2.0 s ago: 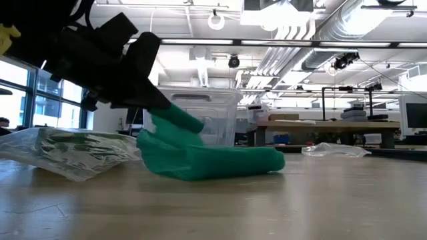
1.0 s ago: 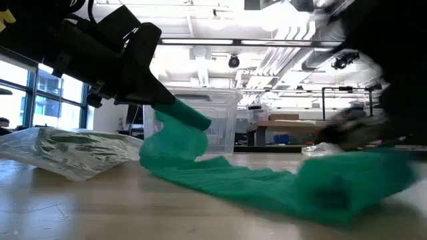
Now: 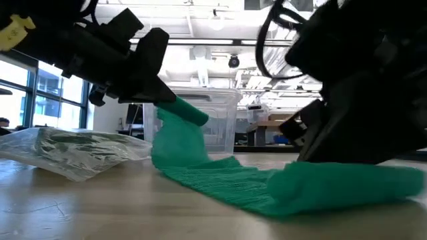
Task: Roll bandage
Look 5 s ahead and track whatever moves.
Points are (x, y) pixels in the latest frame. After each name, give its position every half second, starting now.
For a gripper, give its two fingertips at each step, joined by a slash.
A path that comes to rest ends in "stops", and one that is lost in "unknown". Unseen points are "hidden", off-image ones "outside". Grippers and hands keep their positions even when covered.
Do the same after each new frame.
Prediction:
green bandage: (274, 177) (307, 171) (307, 171) (287, 184) (294, 181) (300, 177) (298, 180) (294, 180) (288, 175) (296, 177) (291, 176)
robot's left gripper: (173, 99)/(173, 99) (159, 110)/(159, 109) (156, 113)/(156, 113) (173, 105)/(173, 105) (174, 106)/(174, 106) (173, 108)/(173, 108) (170, 110)/(171, 110) (170, 111)/(170, 111) (170, 111)/(170, 111) (170, 111)/(170, 111) (162, 118)/(162, 118)
robot's right gripper: (301, 186)/(301, 186) outside outside (391, 165)/(391, 165) (311, 179)/(311, 179) outside/(363, 204) outside outside outside outside outside

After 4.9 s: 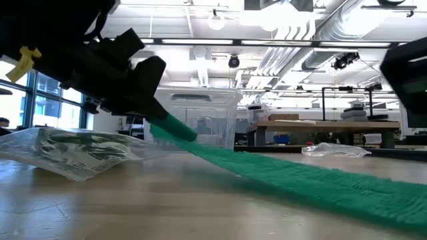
green bandage: (304, 180) (255, 163) (237, 158) (222, 148) (221, 107) (284, 91) (335, 96) (317, 95) (299, 93) (283, 92) (286, 92)
robot's left gripper: (165, 116)/(165, 116) (161, 118)/(162, 118) (164, 116)/(164, 116) (164, 110)/(165, 110) outside outside outside outside outside outside outside
robot's right gripper: outside outside (308, 132)/(307, 132) outside (370, 30)/(370, 30) outside (368, 22)/(339, 36) outside (341, 108)/(323, 108) (329, 188)/(318, 183) outside

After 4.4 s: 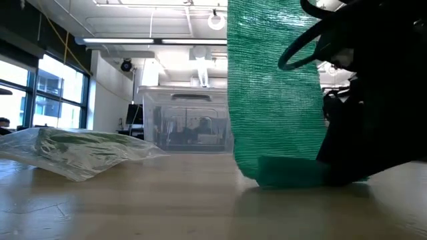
green bandage: (283, 92) (286, 92) (288, 92) (291, 92) (286, 90) (280, 89) (281, 87) (298, 83) (331, 87) (333, 88) (336, 89)
robot's left gripper: outside outside (239, 47)/(239, 46) (231, 146)/(232, 147) (218, 165)/(219, 169) (206, 164)/(206, 171) (226, 145)/(229, 144) (248, 112)/(258, 101) (248, 94)/(255, 76) (214, 138)/(211, 135) (220, 152)/(222, 160)
robot's right gripper: (328, 187)/(316, 180) outside outside outside outside outside outside outside outside outside outside

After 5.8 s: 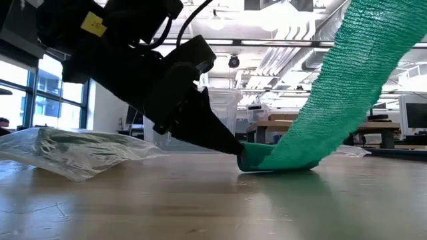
green bandage: (342, 89) (347, 91) (347, 87) (347, 83) (366, 92) (385, 100) (383, 120) (377, 143) (371, 166) stops
robot's left gripper: (231, 152)/(238, 153) (239, 156)/(246, 160) (239, 162)/(244, 164) (244, 151)/(255, 151) (316, 167)/(331, 169) (330, 155)/(331, 155) (308, 150)/(308, 150) (297, 156)/(297, 156) (291, 161)/(298, 165) (301, 159)/(312, 162) (301, 175)/(312, 179)
robot's right gripper: outside outside outside outside outside outside outside outside outside (426, 157)/(422, 154) (424, 181)/(422, 181)

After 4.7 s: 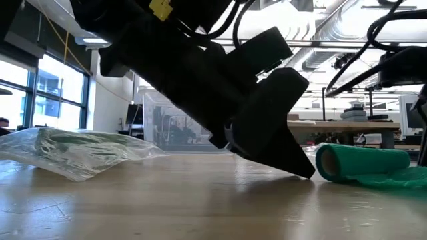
green bandage: (371, 166) (371, 166) (374, 167) (375, 154) (375, 137) (370, 126) (359, 123) (347, 120) (342, 112) (348, 96) (354, 80)
robot's left gripper: (299, 170)/(310, 174) (306, 171)/(319, 174) (303, 164)/(320, 165) (313, 165)/(331, 165) (327, 148)/(329, 148) (292, 96)/(292, 96) (262, 106)/(263, 106) (259, 109)/(260, 110) (225, 127)/(226, 128) (203, 134)/(203, 134) (268, 128)/(269, 128)
robot's right gripper: (426, 178)/(424, 177) (424, 182)/(423, 181) (420, 181)/(419, 180) (419, 179)/(417, 179) (415, 175)/(412, 175) outside outside outside outside stops

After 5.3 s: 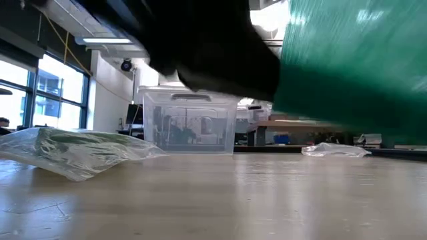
green bandage: (357, 70) (317, 2) (312, 8) hidden (199, 11) hidden hidden hidden hidden hidden hidden
robot's left gripper: (304, 98)/(304, 98) outside outside outside (171, 4)/(171, 4) outside outside outside outside outside outside
robot's right gripper: outside outside (335, 46)/(335, 46) outside outside outside outside outside outside outside outside

